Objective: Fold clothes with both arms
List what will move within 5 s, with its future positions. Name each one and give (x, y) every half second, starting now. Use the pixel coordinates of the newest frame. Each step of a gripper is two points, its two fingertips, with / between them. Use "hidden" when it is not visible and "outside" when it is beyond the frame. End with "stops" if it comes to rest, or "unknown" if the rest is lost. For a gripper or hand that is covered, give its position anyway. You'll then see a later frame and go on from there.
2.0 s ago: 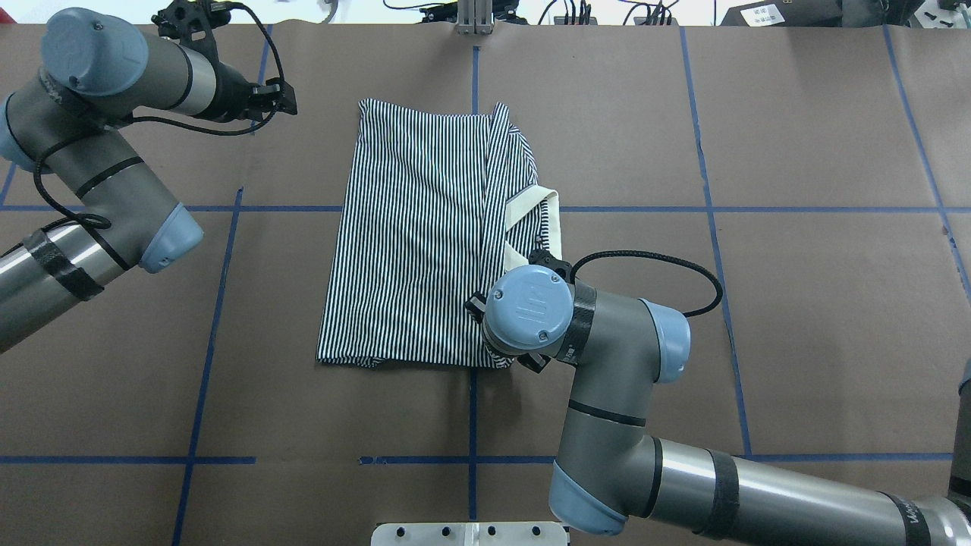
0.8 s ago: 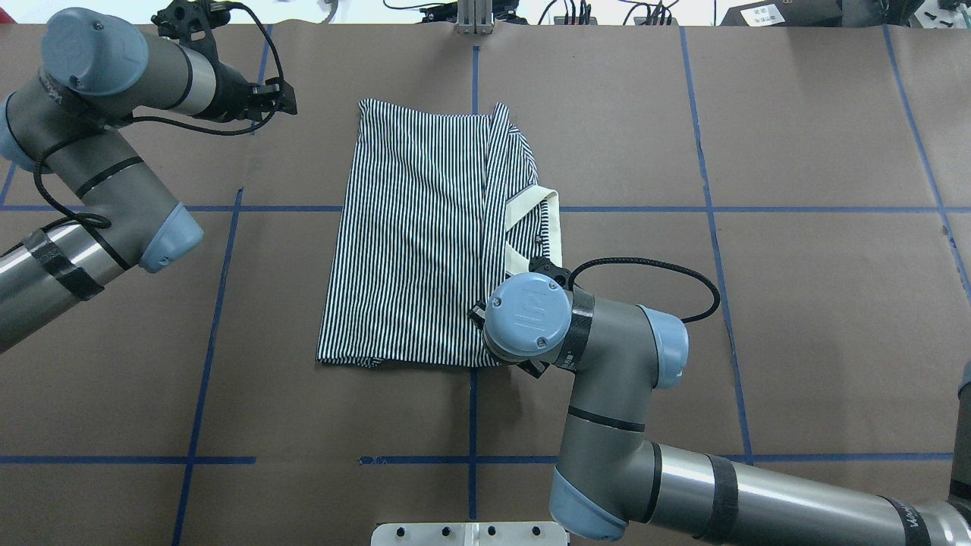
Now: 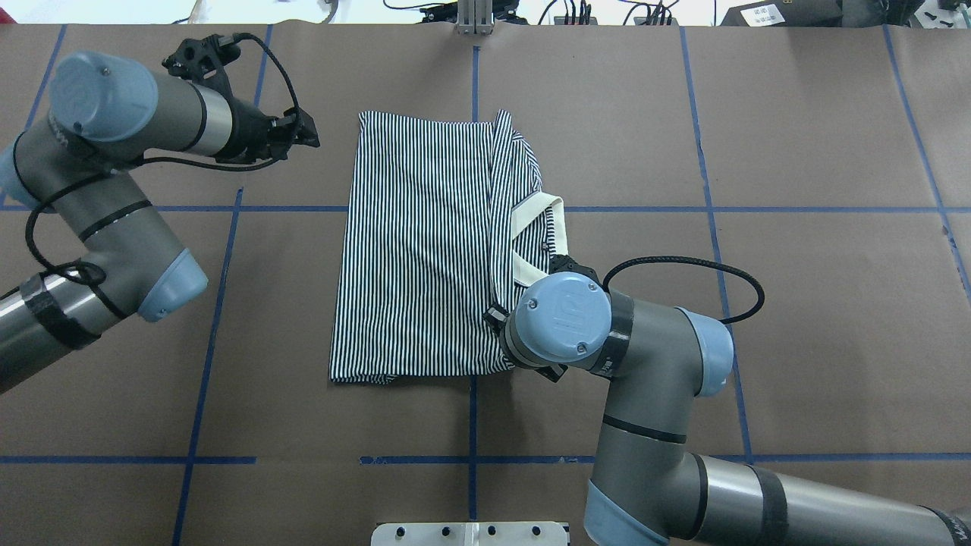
striped shirt with white collar: (446, 252) (451, 258) (452, 259) (452, 259) (452, 259) (455, 259) (459, 237) (461, 218) (463, 206) stops
robot's left gripper: (288, 159)/(318, 147) (311, 288)/(342, 270) (333, 369)/(365, 352) (343, 399)/(372, 383) (359, 385)/(365, 382) (363, 368)/(364, 367) (370, 330)/(371, 330) (367, 192)/(368, 191) (364, 155)/(365, 155) (348, 109)/(364, 102) (370, 120)/(385, 113)
robot's right gripper: (514, 348)/(517, 350) (525, 350)/(528, 352) (527, 349)/(529, 352) (527, 349)/(529, 352) (527, 349)/(529, 351) (528, 349)/(531, 351) (547, 315)/(549, 317) (532, 190)/(534, 193) (526, 142)/(529, 146) (518, 87)/(553, 116) (520, 111)/(557, 140)

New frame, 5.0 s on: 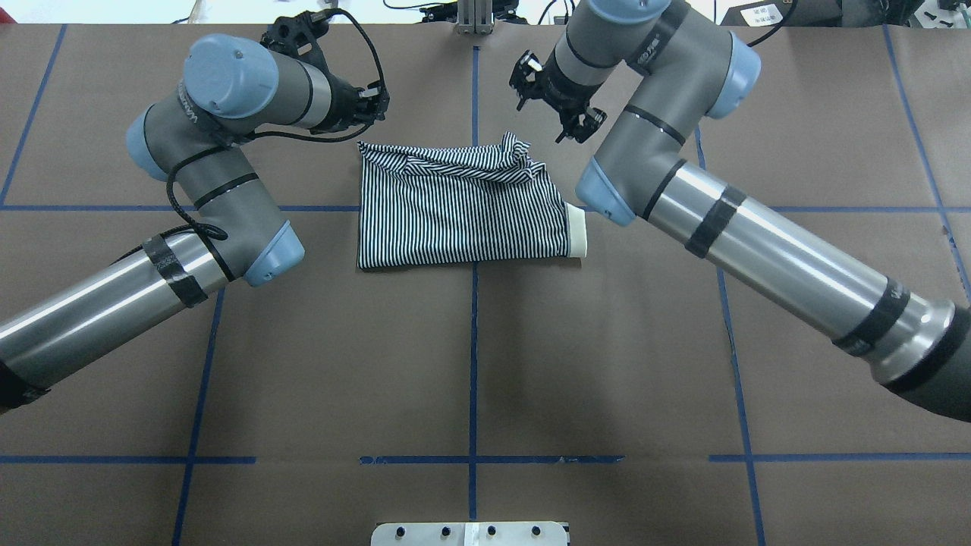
robot's left gripper: (369, 119)/(385, 111) (392, 155)/(393, 155) (406, 165)/(407, 165) (403, 167)/(404, 166) (403, 167)/(404, 167) (418, 164)/(418, 164) (392, 114)/(392, 114) (331, 50)/(332, 50) (147, 31)/(147, 31) outside outside
robot's right gripper: (520, 108)/(557, 137) (510, 192)/(519, 198) (515, 191)/(515, 191) (515, 157)/(515, 157) (536, 96)/(536, 96) (568, 78)/(568, 78) (616, 102)/(616, 102) (648, 107)/(648, 107) (780, 88)/(780, 88) (940, 105)/(941, 105) outside

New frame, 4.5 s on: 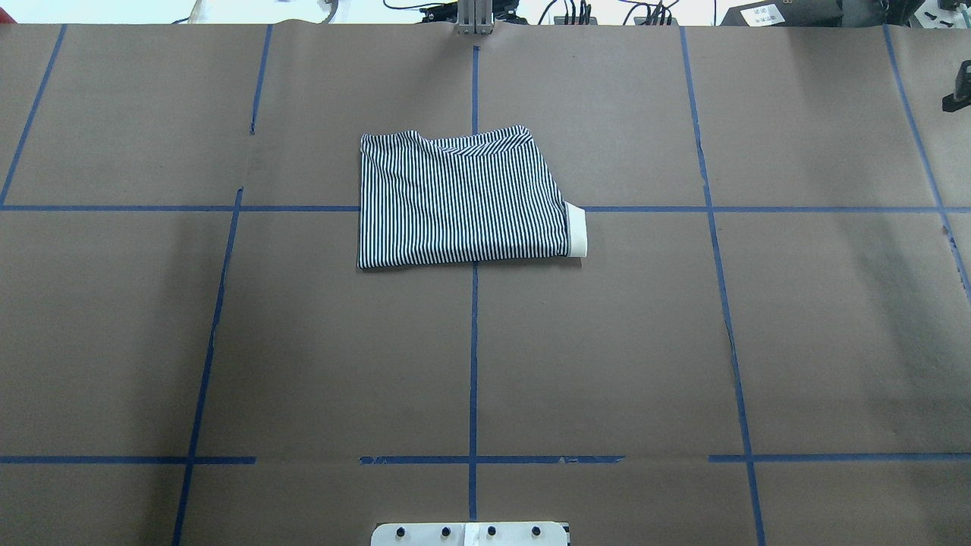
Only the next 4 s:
robot's right gripper: (947, 107)/(949, 108) outside outside outside outside outside stops

